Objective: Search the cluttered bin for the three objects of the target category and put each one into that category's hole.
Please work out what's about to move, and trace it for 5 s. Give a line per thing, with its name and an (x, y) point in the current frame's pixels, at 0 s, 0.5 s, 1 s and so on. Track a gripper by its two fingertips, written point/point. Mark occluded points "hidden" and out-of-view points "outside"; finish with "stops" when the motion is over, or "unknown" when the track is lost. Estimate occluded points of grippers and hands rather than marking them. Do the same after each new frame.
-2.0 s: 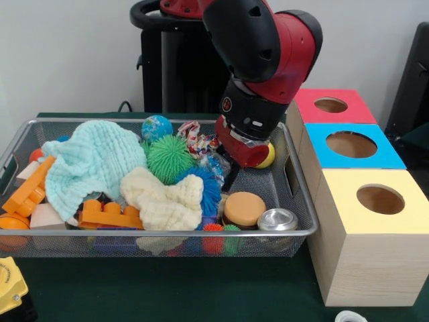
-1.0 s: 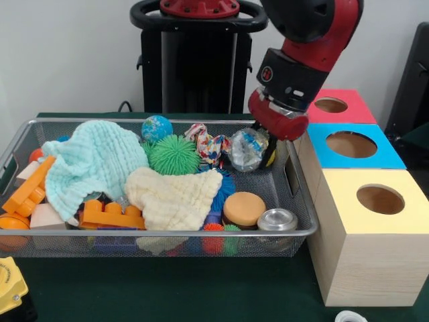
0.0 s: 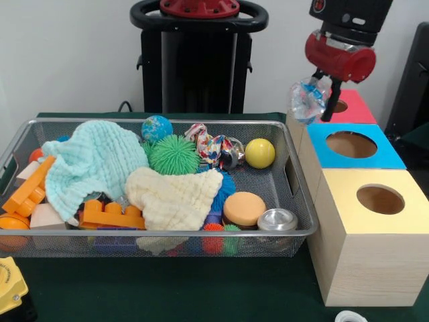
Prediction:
crushed clear plastic bottle: (309, 101) (347, 98) (372, 99) (376, 105) (371, 114) (351, 112) (344, 101) (345, 97) (351, 92) (365, 83) (364, 77)
gripper: (306, 110)/(318, 119) (349, 103)/(363, 111) (377, 104)/(393, 112) (378, 107)/(394, 114) (372, 118)/(388, 125) (354, 120)/(370, 125) (343, 106)/(359, 110) (343, 102)/(359, 107) (350, 97)/(365, 102) (365, 88)/(381, 92) (367, 80)/(382, 85)

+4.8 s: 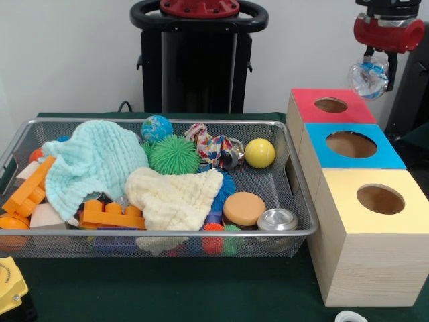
crushed clear plastic bottle: (369, 78) (358, 76) (360, 85) (365, 92) (375, 107) (365, 120) (347, 128) (343, 129) (347, 125) (348, 123) hidden
gripper: (370, 83)/(386, 88) (361, 79)/(376, 86) (358, 90)/(372, 97) (366, 96)/(380, 104) (378, 109)/(393, 117) (372, 123)/(386, 132) (351, 133)/(365, 142) (348, 134)/(361, 143) (350, 130)/(363, 139) (351, 127)/(364, 136) (355, 121)/(372, 132)

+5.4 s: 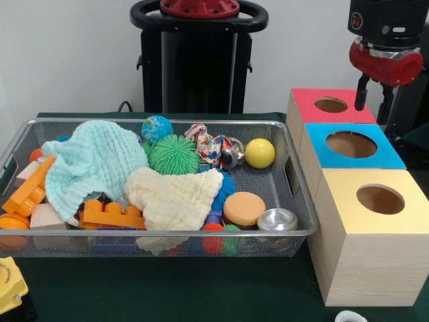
gripper: (363, 111)/(381, 121) (349, 103)/(366, 113) (304, 110)/(318, 121) (257, 108)/(275, 116) (240, 102)/(259, 109) (263, 71)/(282, 77) (276, 63)/(293, 68) (256, 71)/(263, 77) (218, 82)/(213, 93) (183, 96)/(170, 109) (144, 107)/(127, 119)

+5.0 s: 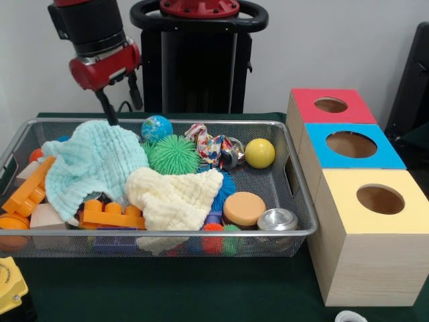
gripper: (139, 110)/(122, 122) (115, 125)/(97, 137) (98, 142)/(79, 153) (109, 156)/(94, 168) (115, 154)/(102, 165) (140, 160)/(129, 172) (143, 166)/(132, 178) (136, 150)/(129, 157) (153, 155)/(153, 155) (158, 156)/(158, 156) (154, 146)/(143, 158)

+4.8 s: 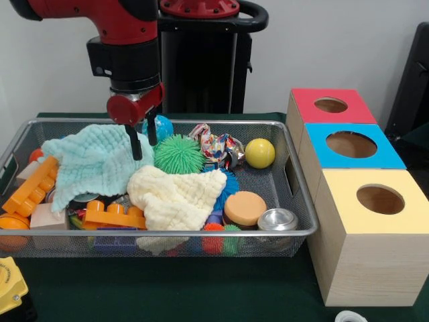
gripper: (151, 150)/(148, 154) (153, 147)/(141, 158) (141, 139)/(124, 149) (123, 131)/(103, 138) (127, 126)/(106, 132) (135, 124)/(114, 130) (146, 129)/(126, 136) (161, 136)/(141, 144) (166, 150)/(149, 157) (150, 163)/(150, 163) (139, 147)/(139, 147)

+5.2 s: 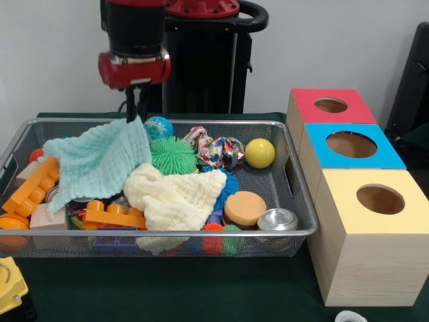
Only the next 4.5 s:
mint green cloth: (100, 162) (124, 139) (181, 85) (192, 57) (198, 66) (240, 90) (238, 122) (234, 154) (225, 172) (218, 180)
green spiky ball: (172, 158) (153, 150) hidden hidden hidden hidden (247, 167) (269, 185) (269, 183) (256, 176)
gripper: (136, 130)/(136, 130) (143, 77)/(143, 77) (170, 15)/(170, 15) outside outside (234, 8)/(234, 8) (239, 47)/(239, 47) (226, 88)/(226, 88) (221, 105)/(221, 105) (204, 121)/(204, 121)

